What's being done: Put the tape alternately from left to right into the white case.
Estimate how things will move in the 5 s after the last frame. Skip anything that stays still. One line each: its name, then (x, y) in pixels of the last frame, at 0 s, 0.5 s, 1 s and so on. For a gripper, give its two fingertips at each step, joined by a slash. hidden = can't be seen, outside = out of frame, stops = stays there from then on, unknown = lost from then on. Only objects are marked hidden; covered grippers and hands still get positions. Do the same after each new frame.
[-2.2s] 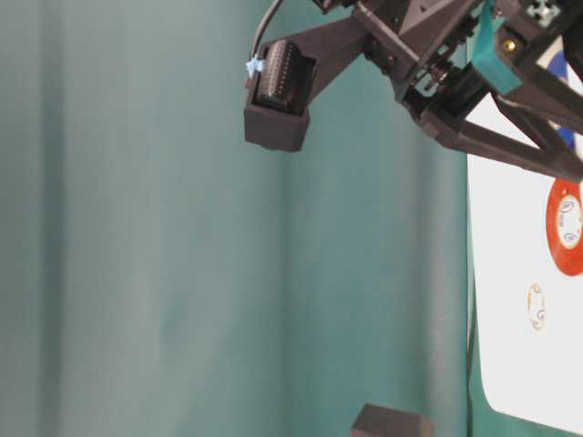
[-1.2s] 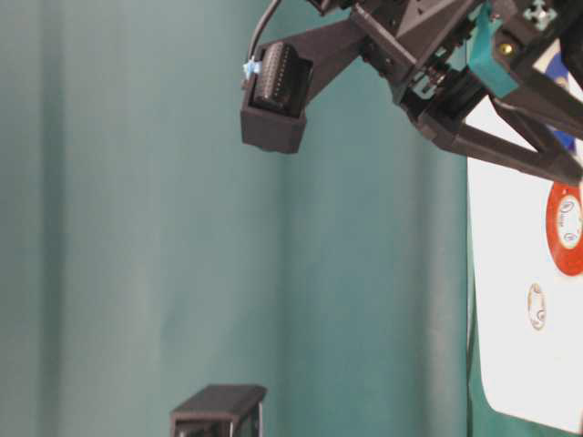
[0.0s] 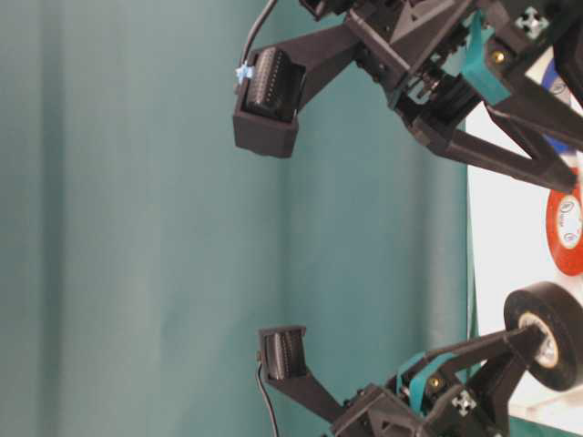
black tape roll: (549, 336) (559, 327) (568, 325) stops
left gripper: (543, 332)/(528, 329) (550, 321)/(529, 319) (548, 318)/(507, 317) (516, 340)/(475, 331) (578, 426)/(526, 387) (581, 435)/(565, 422) (581, 435)/(577, 434) stops
right gripper: (575, 185)/(581, 155) (575, 185)/(581, 155) (575, 185)/(581, 155) (575, 185)/(581, 155) (575, 185)/(581, 155) (575, 185)/(581, 155) (575, 187)/(581, 156) (577, 195)/(581, 164) (581, 207)/(581, 175) (581, 217)/(581, 201) (581, 230)/(581, 222)

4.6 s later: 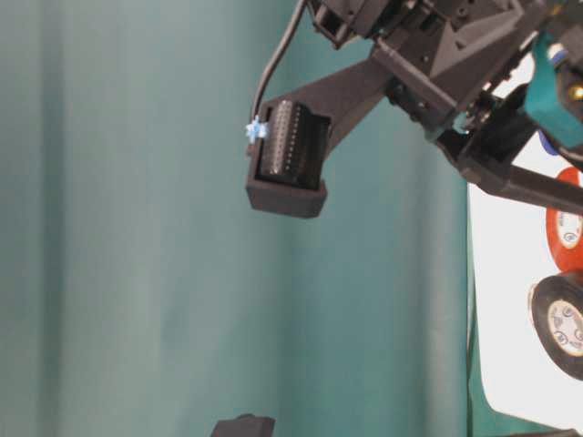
yellow tape roll: hidden hidden hidden hidden hidden (581, 235) (544, 223) (498, 219) (483, 225) (501, 225) (533, 216)
right gripper: (581, 218)/(581, 208) (581, 233)/(581, 226) (581, 248)/(581, 245) (581, 261)/(581, 261) (581, 242)/(581, 242) (581, 225)/(581, 224) (530, 220)/(538, 217) (477, 223)/(489, 221) (466, 227)/(477, 225) (483, 227)/(493, 226) (504, 222)/(511, 218)

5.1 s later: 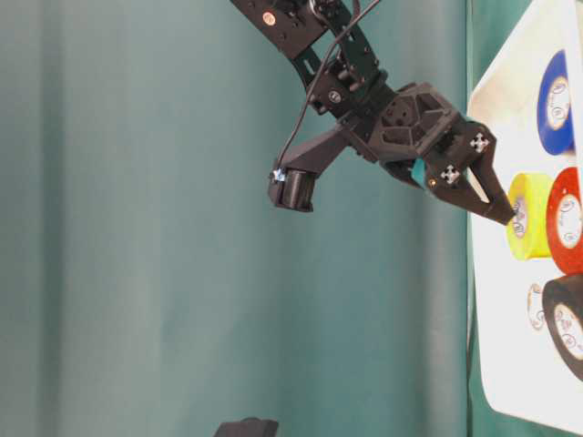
right gripper: (504, 222)/(512, 218) (461, 228)/(502, 234) (505, 222)/(547, 208) (546, 212)/(581, 179) (567, 197)/(581, 158) (570, 197)/(581, 158) (570, 197)/(581, 158) (570, 197)/(581, 158) (571, 196)/(581, 157) (575, 191)/(581, 151) (577, 190)/(581, 149)

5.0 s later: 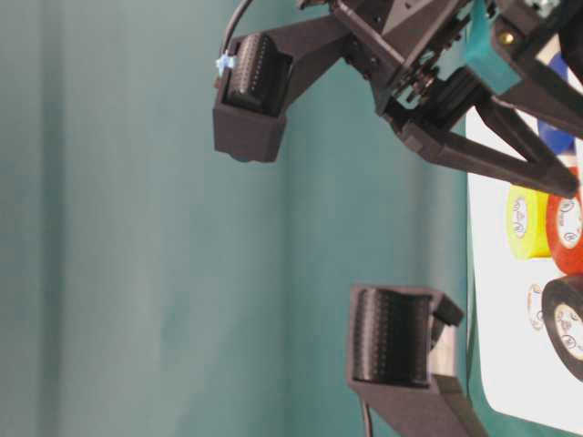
teal tape roll: hidden hidden hidden hidden hidden hidden hidden (485, 395) (478, 345) (465, 260) (453, 175)
left gripper: outside outside outside outside outside outside outside (476, 399)/(465, 394) (470, 347)/(460, 343) (458, 264)/(449, 261) (446, 181)/(438, 179)
right gripper: (577, 190)/(581, 149) (577, 190)/(581, 149) (573, 182)/(581, 140) (554, 144)/(581, 98) (543, 104)/(581, 53) (541, 96)/(581, 44) (541, 96)/(581, 44) (541, 96)/(581, 44) (542, 97)/(581, 45) (544, 100)/(581, 49) (546, 103)/(581, 53)

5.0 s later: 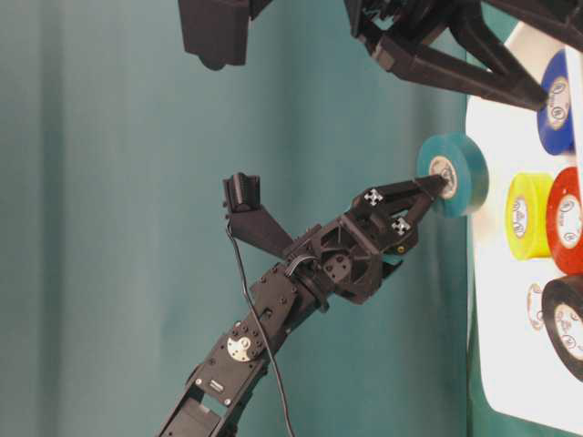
teal tape roll: (453, 175) (456, 163) (512, 142) stops
left gripper: (446, 181)/(438, 179) (449, 168)/(441, 168) (486, 160)/(476, 157) (470, 183)/(461, 179) (455, 205)/(445, 200) (495, 265)/(451, 259) (554, 326)/(508, 310) (538, 348)/(492, 326) (524, 390)/(480, 359) (506, 435)/(463, 414) outside
right gripper: (546, 103)/(581, 53) (546, 103)/(581, 53) (546, 103)/(581, 53) (546, 103)/(581, 53) (546, 103)/(581, 53) (546, 103)/(581, 53) (546, 103)/(581, 53) (538, 103)/(581, 54) (489, 77)/(550, 34) (445, 36)/(506, 0) outside

